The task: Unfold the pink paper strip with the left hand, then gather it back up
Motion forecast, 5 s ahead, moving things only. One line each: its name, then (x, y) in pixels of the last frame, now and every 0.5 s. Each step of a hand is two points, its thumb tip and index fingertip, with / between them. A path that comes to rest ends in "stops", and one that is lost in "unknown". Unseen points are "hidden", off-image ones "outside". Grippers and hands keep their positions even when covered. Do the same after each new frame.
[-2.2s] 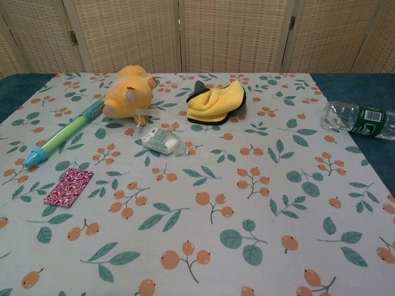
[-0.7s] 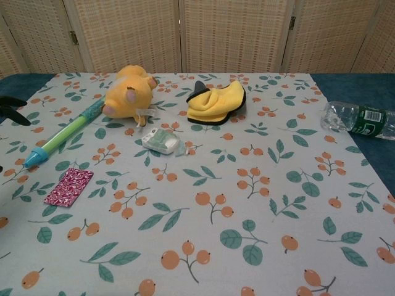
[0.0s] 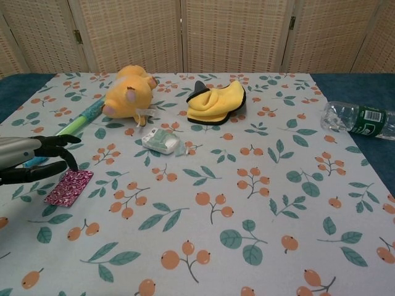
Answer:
pink patterned paper card: (69, 187) (69, 187) (69, 187) (73, 187) (79, 188) (79, 188) (99, 190) (113, 192) (115, 192) (115, 192) (132, 191)
pink patterned paper card: (69, 187) (69, 187) (69, 187) (71, 187) (74, 187) (75, 187) (88, 188) (97, 188) stops
left robot hand: (65, 164)/(76, 170) (56, 176)/(62, 178) (56, 184)/(60, 185) (76, 187)/(79, 186) (94, 185)/(97, 183) (75, 185)/(77, 183) (89, 190)/(90, 187) (99, 192)/(100, 189) (95, 194)/(96, 189) (100, 191)/(101, 187) (118, 192)/(118, 188)

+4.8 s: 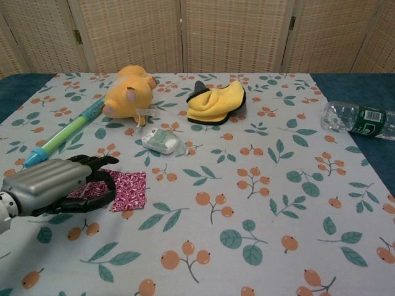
pink patterned paper card: (129, 191) (137, 191) stops
pink patterned paper card: (69, 187) (69, 187) (69, 187) (69, 187) (69, 187) (69, 187) (69, 187) (69, 187) (72, 181) (90, 172) (119, 175)
left robot hand: (113, 195)/(113, 190) (125, 189)/(125, 184) (93, 172)/(98, 155) (70, 195)/(88, 164) (60, 200)/(81, 166) (61, 202)/(83, 167) (63, 206)/(85, 168) (62, 207)/(83, 169) (62, 196)/(78, 166) (80, 186)/(94, 158) (111, 189)/(121, 162)

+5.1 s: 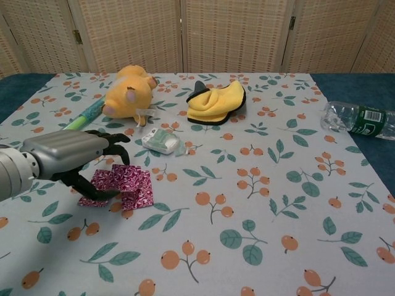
pink patterned paper card: (125, 178) (133, 182) (133, 184) (135, 185) (135, 189) stops
left robot hand: (118, 192)/(127, 164) (128, 196)/(135, 167) (128, 200)/(135, 168) (132, 202)/(139, 166) (132, 205)/(143, 165) (121, 196)/(133, 154) (81, 204)/(106, 161) (83, 205)/(109, 163) (85, 208)/(112, 165) (90, 207)/(116, 166) (91, 202)/(112, 166)

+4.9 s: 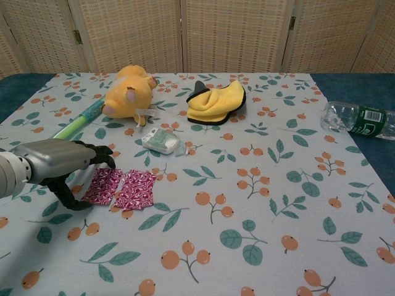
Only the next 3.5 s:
pink patterned paper card: (103, 186) (107, 176) (124, 179) (130, 182) (131, 184) (133, 188) stops
left robot hand: (91, 205)/(114, 168) (93, 192)/(112, 160) (111, 195)/(129, 162) (118, 199)/(135, 164) (121, 202)/(139, 164) (123, 206)/(143, 162) (95, 155)/(112, 114) outside

